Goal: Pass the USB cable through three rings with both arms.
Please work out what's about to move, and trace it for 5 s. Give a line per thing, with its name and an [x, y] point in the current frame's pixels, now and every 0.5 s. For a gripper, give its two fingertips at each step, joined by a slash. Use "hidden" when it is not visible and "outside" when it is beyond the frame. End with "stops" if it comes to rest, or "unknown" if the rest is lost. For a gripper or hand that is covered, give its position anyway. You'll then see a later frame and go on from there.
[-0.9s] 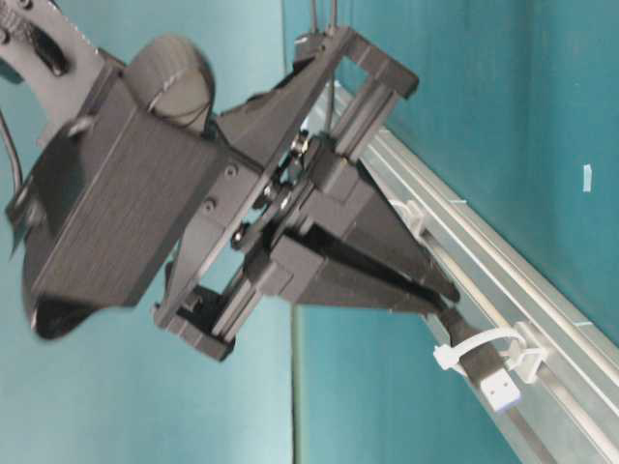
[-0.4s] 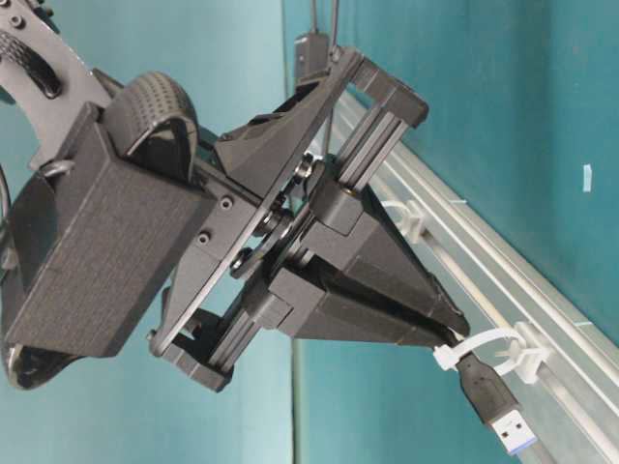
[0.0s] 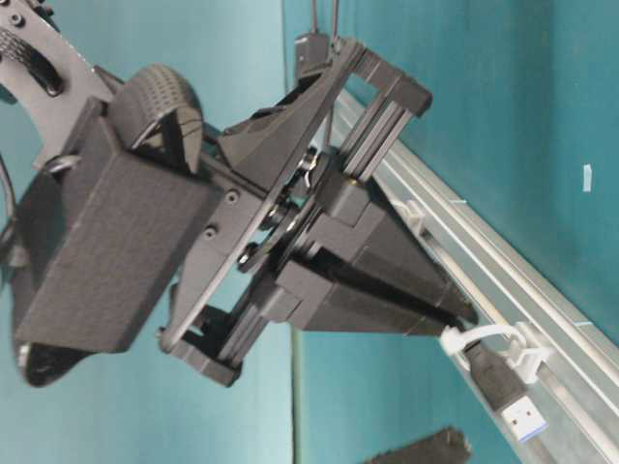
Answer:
left gripper: [476, 320]/[460, 334] [487, 325]/[472, 339] [483, 325]/[467, 341] [483, 324]/[468, 340] [484, 322]/[468, 339] [495, 305]/[444, 354] [499, 274]/[410, 357] [484, 261]/[395, 339] [466, 255]/[380, 327] [445, 266]/[360, 328] [422, 280]/[338, 331]
right gripper: [466, 449]/[453, 432] [467, 424]/[449, 409] [560, 410]/[537, 391] [554, 398]/[533, 380] [551, 393]/[531, 376] [549, 392]/[530, 376] [556, 414]/[538, 400] outside outside outside outside

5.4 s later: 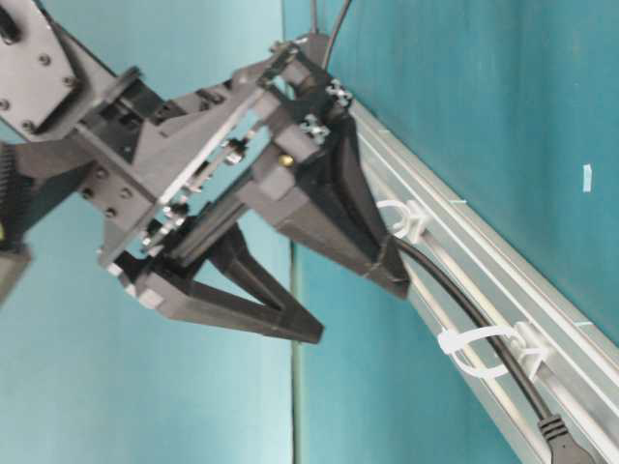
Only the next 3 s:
left gripper: [404, 292]/[321, 334] [211, 278]/[155, 306] [91, 269]/[52, 289] outside outside outside outside

